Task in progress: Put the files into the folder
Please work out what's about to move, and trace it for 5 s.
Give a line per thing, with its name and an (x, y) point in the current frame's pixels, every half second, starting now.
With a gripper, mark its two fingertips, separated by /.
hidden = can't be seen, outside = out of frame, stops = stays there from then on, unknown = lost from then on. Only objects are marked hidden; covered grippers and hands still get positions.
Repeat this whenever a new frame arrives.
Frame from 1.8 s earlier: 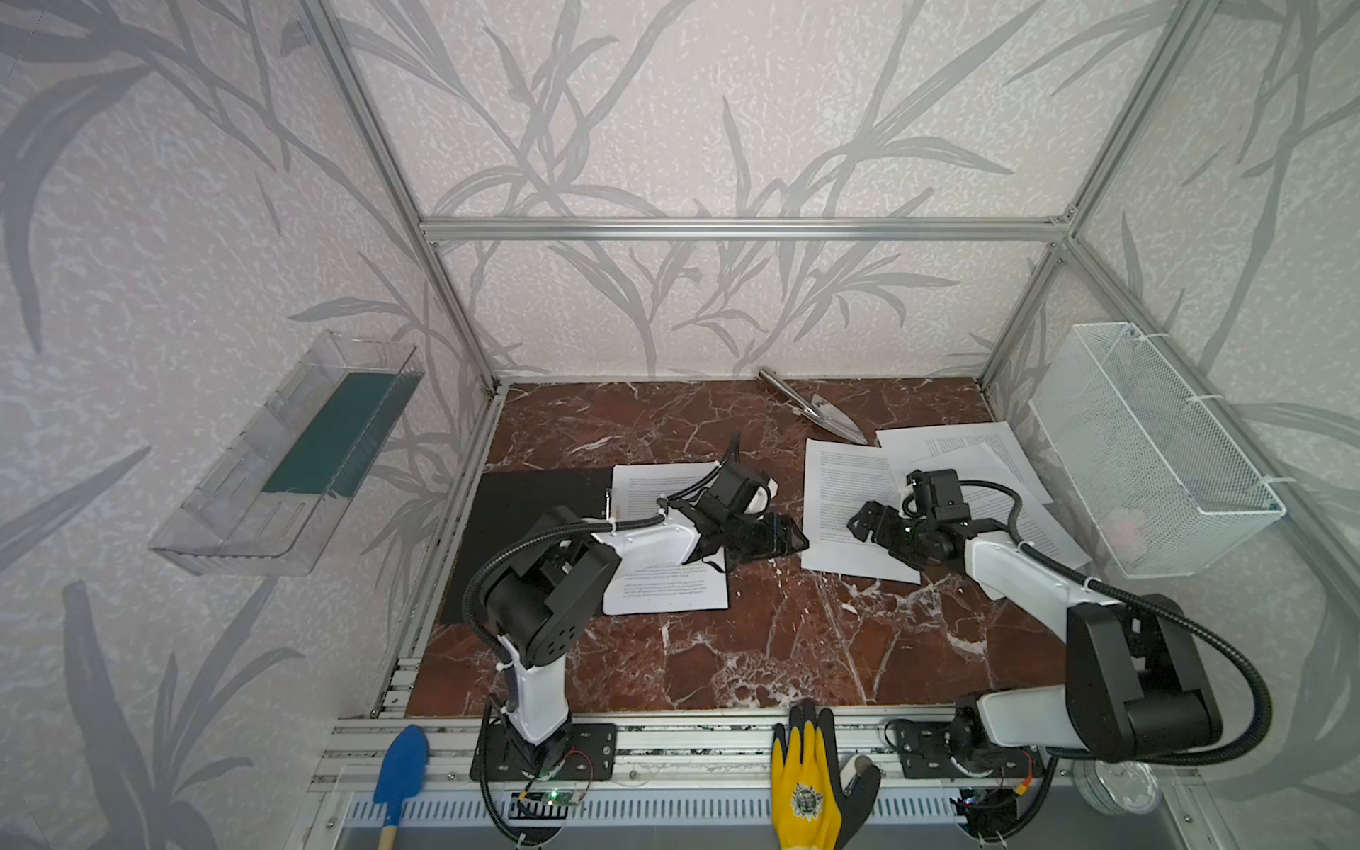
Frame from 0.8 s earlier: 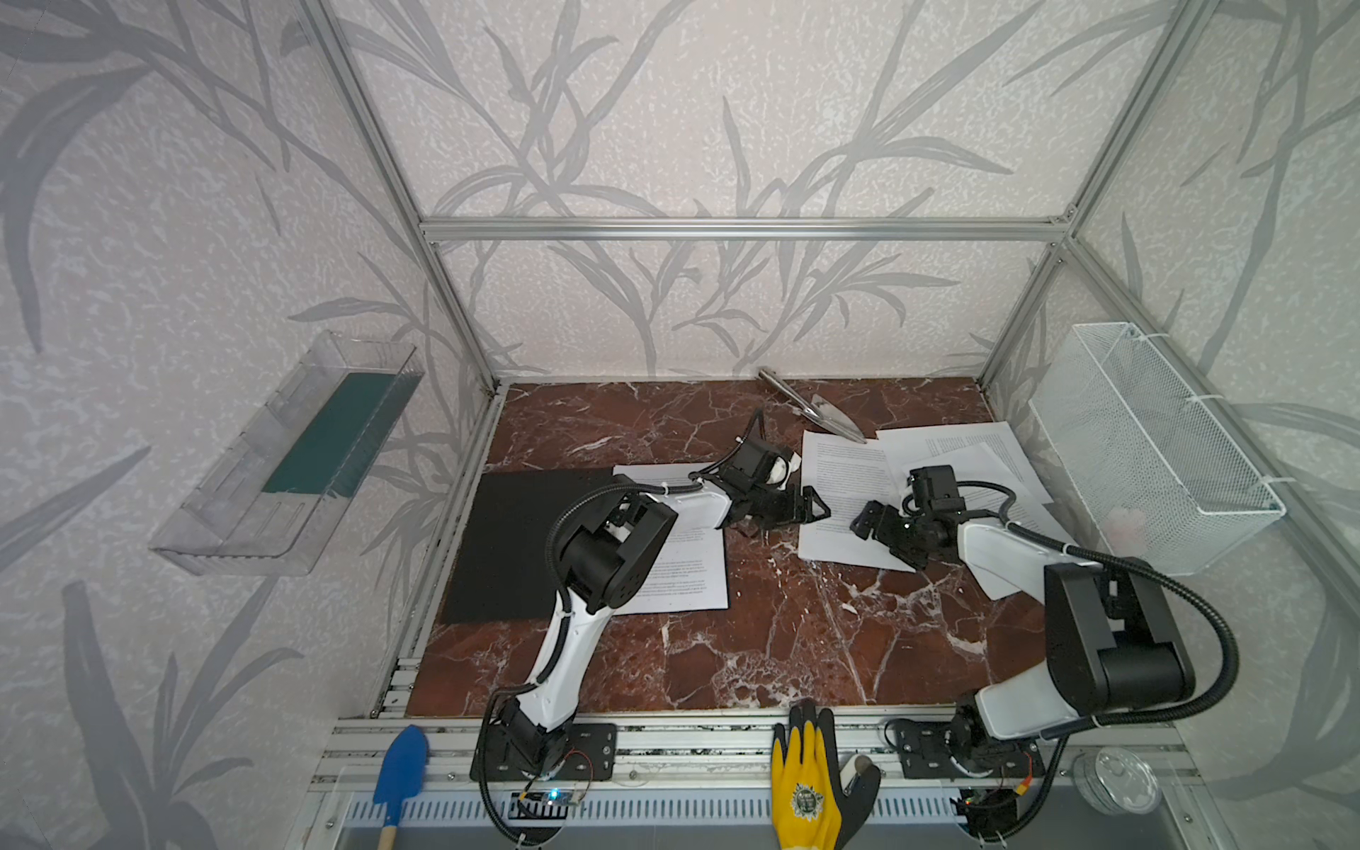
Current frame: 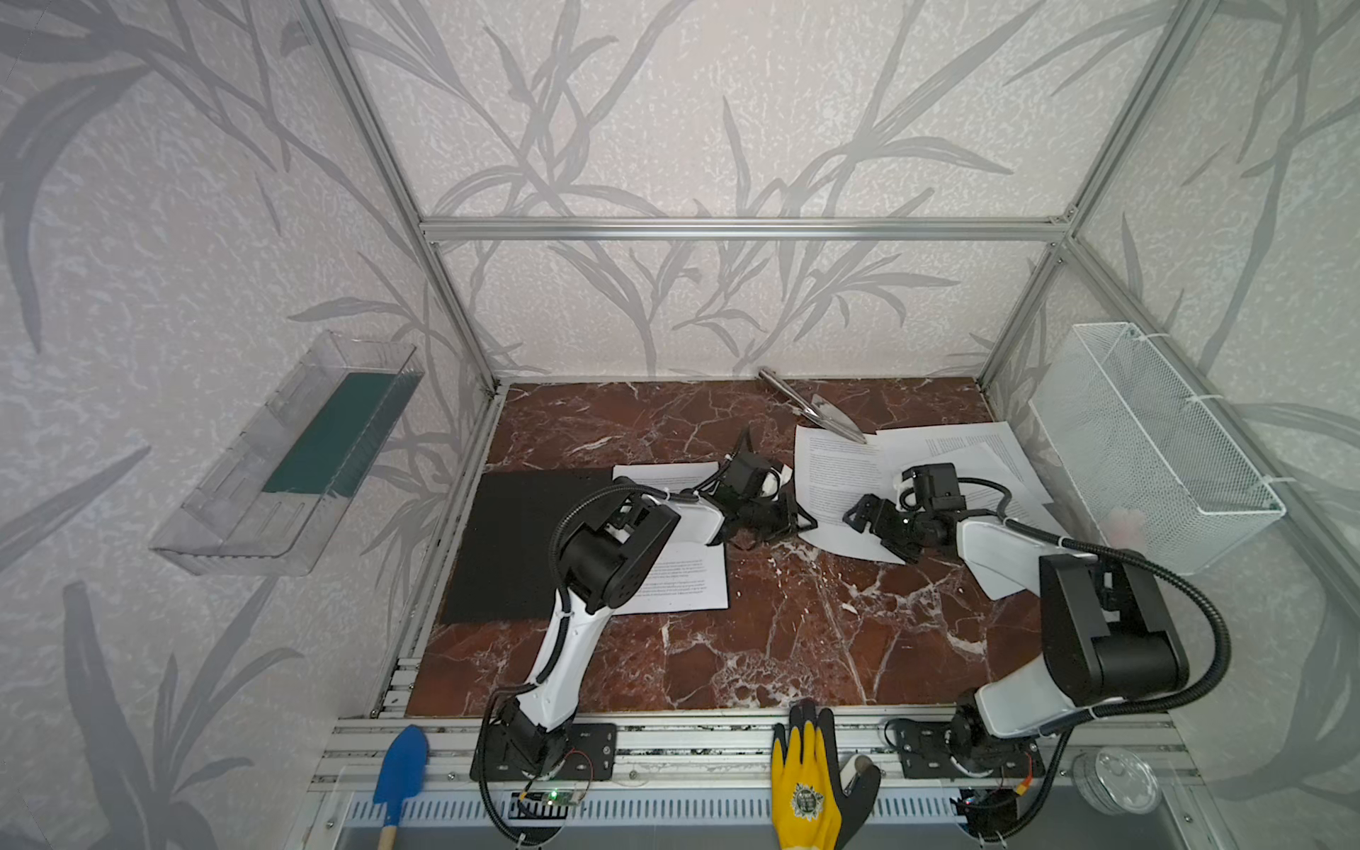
white printed paper sheet: (854, 495) (837, 495) (823, 486) (705, 484) (607, 499) (592, 521) (593, 521) (592, 521) (590, 522) (624, 505) (684, 505)
robot's left gripper: (813, 527)/(818, 525) (822, 510)/(822, 510) (819, 499)/(820, 499) (691, 509)/(692, 509) (589, 580)/(590, 579) (586, 586)/(587, 585) (587, 587)/(588, 586) (588, 586)/(589, 585) (588, 586)/(589, 585) (578, 590)/(616, 556) (573, 531)/(618, 512)
robot's right gripper: (844, 519)/(880, 543) (853, 522)/(892, 546) (862, 526)/(894, 557) (838, 529)/(872, 552) (753, 534)/(792, 534) (653, 528)/(690, 512) (615, 524)/(646, 507) (618, 522)/(638, 512) (627, 523)/(634, 519) (652, 518)/(654, 518) (746, 509)/(748, 509)

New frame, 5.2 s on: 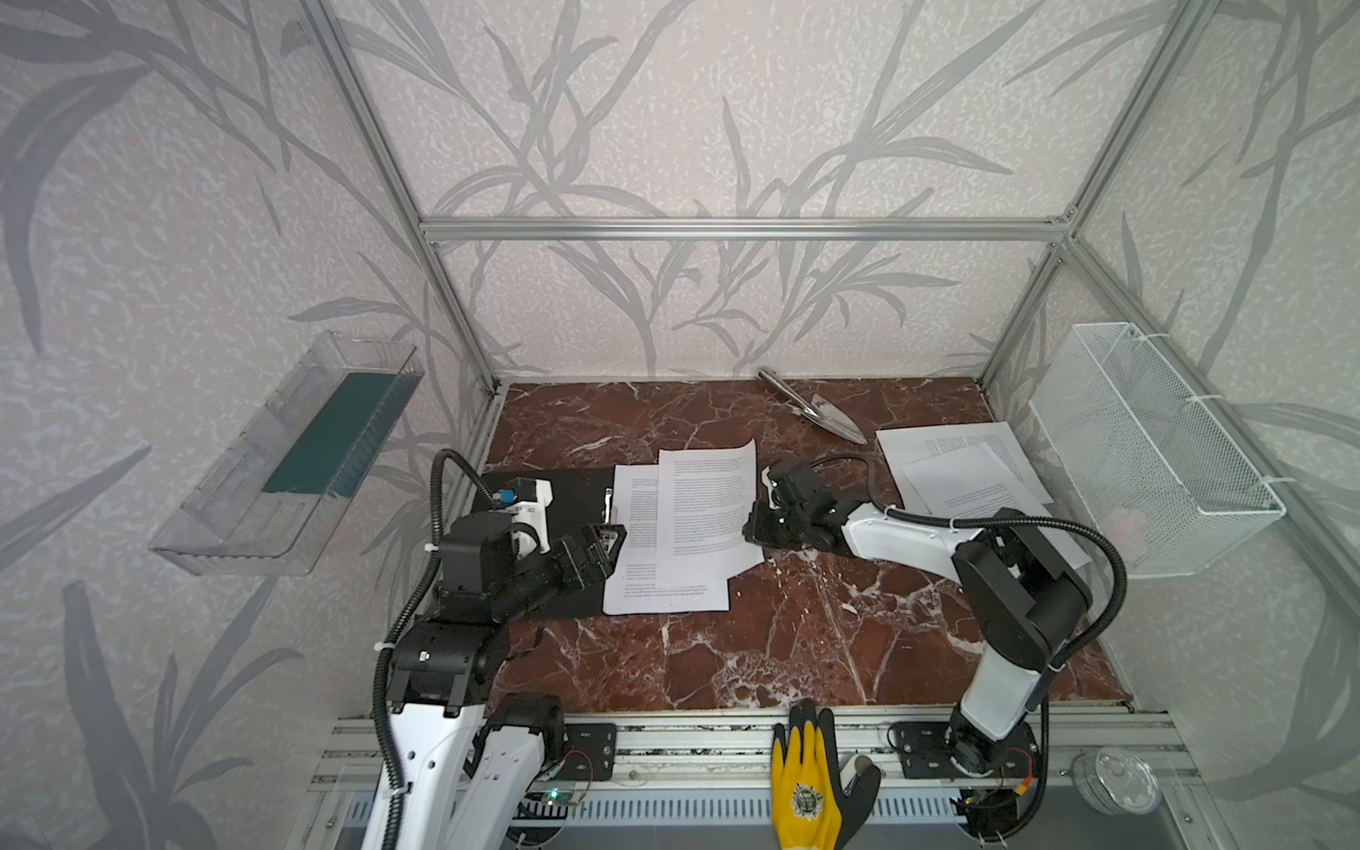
white printed paper sheet: (708, 512) (686, 515) (673, 522) (666, 528) stops
robot's left gripper: (578, 545)/(625, 530) (584, 553)/(630, 540) (585, 553)/(631, 540) (585, 552)/(631, 540) (585, 552)/(630, 540) (585, 552)/(630, 540) (585, 552)/(630, 540) (585, 552)/(630, 540) (585, 552)/(631, 540) (652, 550)/(680, 535) (688, 554)/(722, 546)
robot's right gripper: (743, 529)/(745, 530) (717, 533)/(718, 534) (704, 544)/(705, 545) (697, 545)/(699, 546) (694, 548)/(696, 549) (694, 549)/(695, 550) (690, 548)/(699, 551) (680, 545)/(712, 555) (719, 527)/(766, 534) (921, 491)/(965, 525) (963, 511)/(1000, 554)

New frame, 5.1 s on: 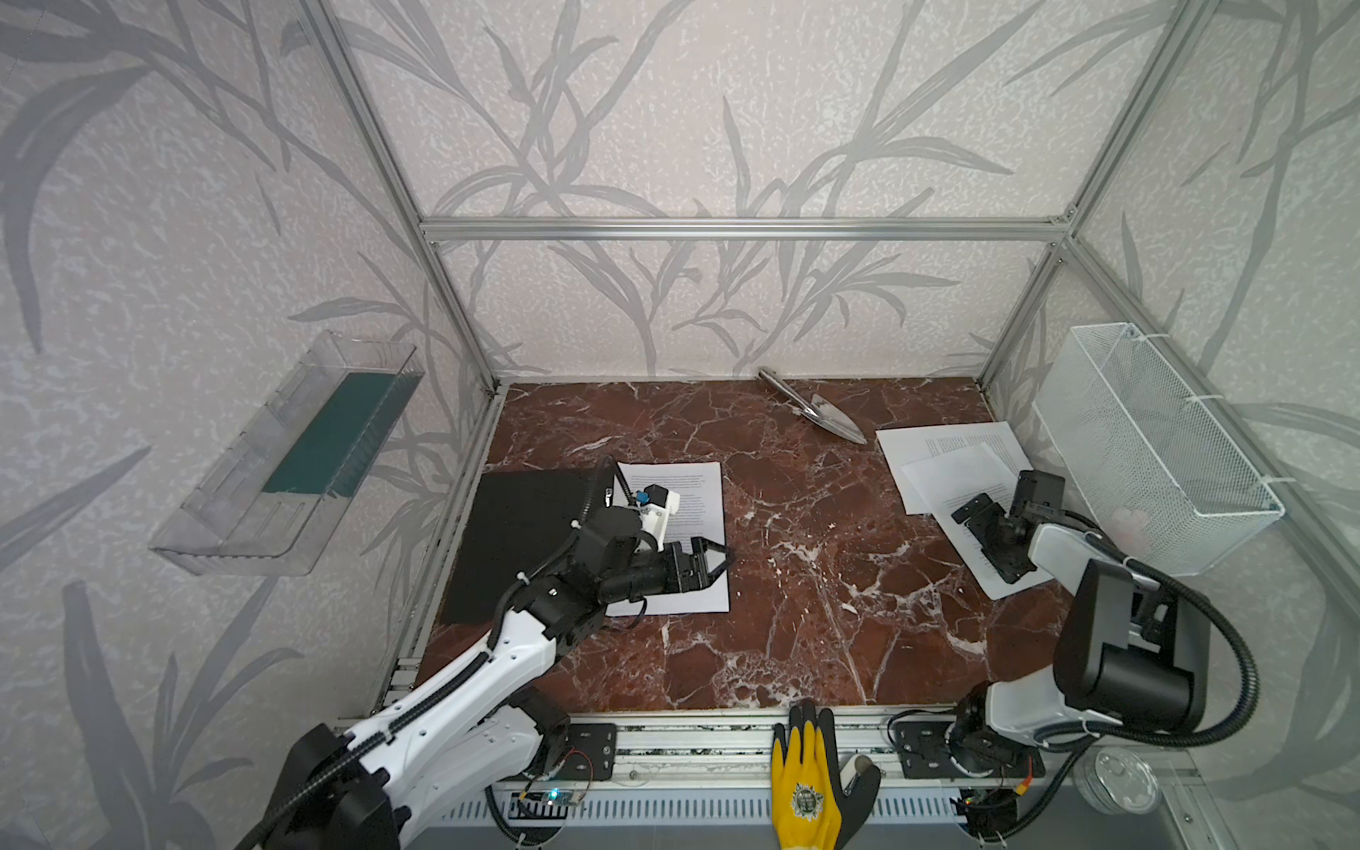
white printed paper sheet: (994, 516) (986, 510) (950, 535) (947, 538) (943, 539) (936, 531) (890, 529) (863, 525) (857, 524) (838, 521) (829, 525)
robot's left gripper: (699, 561)/(735, 556) (711, 571)/(749, 570) (709, 570)/(749, 570) (709, 569)/(748, 569) (709, 571)/(748, 571) (709, 571)/(748, 571) (707, 570)/(747, 571) (699, 568)/(741, 566) (739, 582)/(779, 577) (774, 583)/(810, 572) (785, 563)/(814, 548)
robot's right gripper: (963, 516)/(998, 560) (953, 505)/(982, 549) (875, 513)/(905, 551) (859, 469)/(898, 500) (915, 539)/(955, 579) (883, 551)/(924, 586) (770, 496)/(808, 522) (812, 481)/(853, 504) (873, 525)/(916, 553) (834, 534)/(871, 562) (847, 519)/(890, 542)

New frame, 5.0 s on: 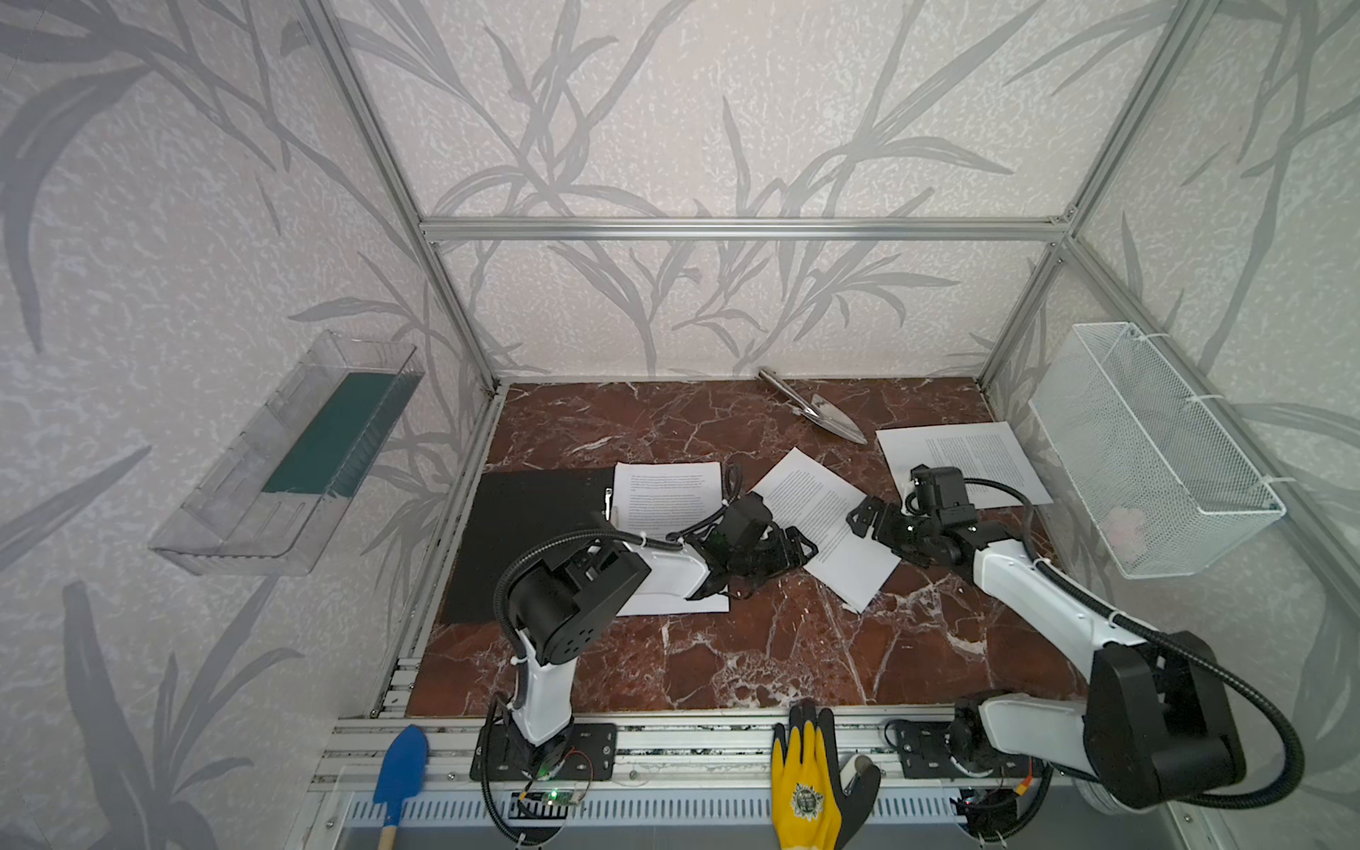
white printed paper sheet: (829, 525) (827, 523) (815, 505) (800, 482) (642, 496) (612, 536) (616, 542) (616, 541) (618, 540) (641, 544) (720, 509)
robot's left gripper: (785, 563)/(814, 548) (791, 542)/(816, 526) (793, 525)/(796, 523) (787, 485)/(788, 485) (611, 515)/(611, 514) (580, 567)/(580, 567) (578, 572)/(579, 571) (578, 569)/(579, 568) (579, 567)/(580, 566) (581, 554)/(609, 525) (582, 527)/(625, 510)
robot's right gripper: (847, 519)/(890, 542) (829, 526)/(870, 547) (829, 529)/(868, 551) (845, 523)/(884, 540) (805, 538)/(845, 545) (691, 502)/(729, 492) (639, 501)/(673, 484) (624, 497)/(647, 485) (633, 503)/(638, 501) (660, 508)/(662, 507) (759, 499)/(760, 500)

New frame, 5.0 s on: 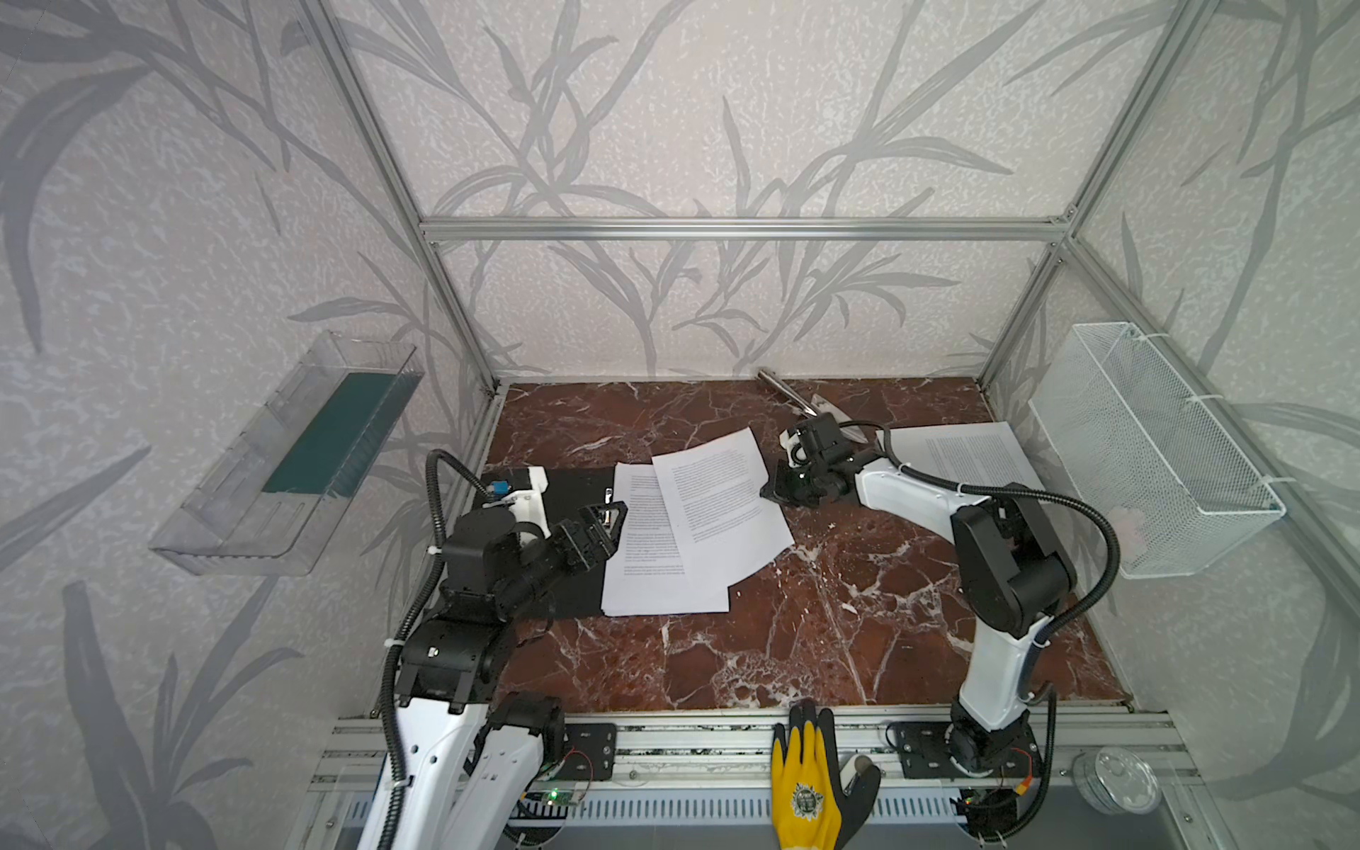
white printed paper sheet: (720, 508) (708, 527) (683, 528) (671, 534) stops
robot's left gripper: (582, 524)/(625, 506) (595, 549)/(639, 538) (594, 550)/(639, 540) (593, 549)/(637, 539) (592, 549)/(636, 538) (591, 547)/(635, 537) (592, 547)/(635, 537) (592, 547)/(635, 537) (588, 546)/(632, 533) (597, 548)/(633, 518) (584, 532)/(620, 496)
robot's right gripper: (759, 492)/(760, 493) (746, 520)/(748, 521) (724, 520)/(726, 521) (711, 524)/(712, 525) (703, 525)/(705, 526) (699, 526)/(701, 527) (696, 526)/(701, 529) (691, 526)/(700, 532) (685, 521)/(709, 534) (731, 480)/(778, 488) (782, 545)/(829, 539)

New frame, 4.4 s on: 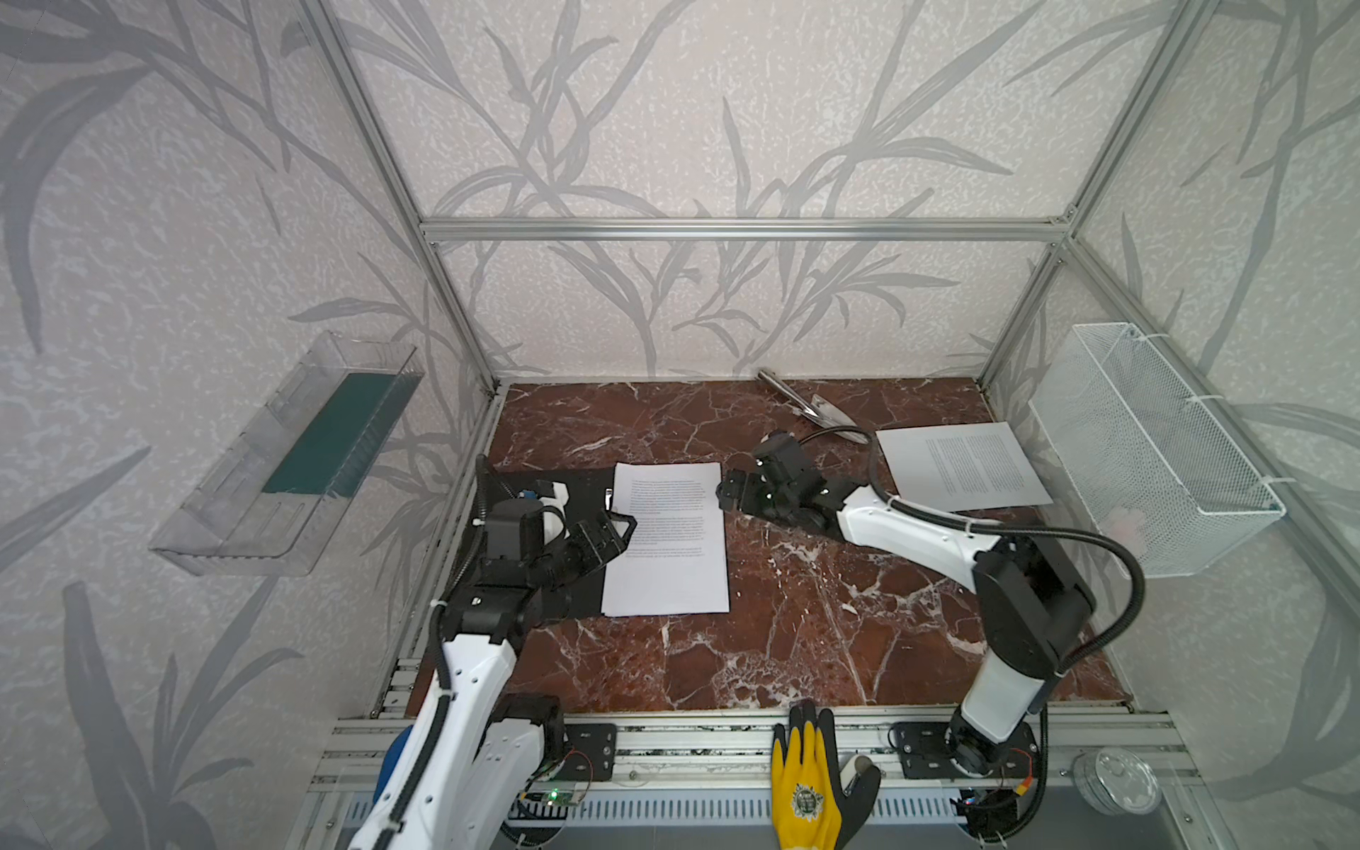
white printed paper sheet: (665, 538) (665, 538) (665, 538) (676, 538) (695, 540) (718, 546) (741, 551) stops
white printed paper sheet: (961, 465) (961, 465) (961, 465) (961, 465) (961, 465) (961, 465) (961, 465) (961, 465) (961, 467) (958, 470) (929, 516)
open black folder: (593, 542) (593, 542) (593, 542) (604, 542) (623, 542) (647, 545) (671, 548) stops
robot's left gripper: (597, 547)/(634, 521) (585, 539)/(621, 504) (589, 530)/(624, 497) (603, 528)/(638, 498) (629, 529)/(666, 503) (669, 532)/(709, 508) (663, 512)/(703, 487) (671, 548)/(708, 539) (679, 556)/(710, 555) (672, 554)/(705, 552) (655, 553)/(691, 545)
robot's right gripper: (717, 490)/(763, 503) (775, 535)/(822, 529) (805, 539)/(849, 535) (808, 536)/(852, 532) (825, 527)/(869, 530) (837, 527)/(881, 536) (842, 526)/(887, 535) (856, 507)/(903, 527) (873, 439)/(911, 466) (874, 446)/(909, 474) (860, 509)/(892, 541)

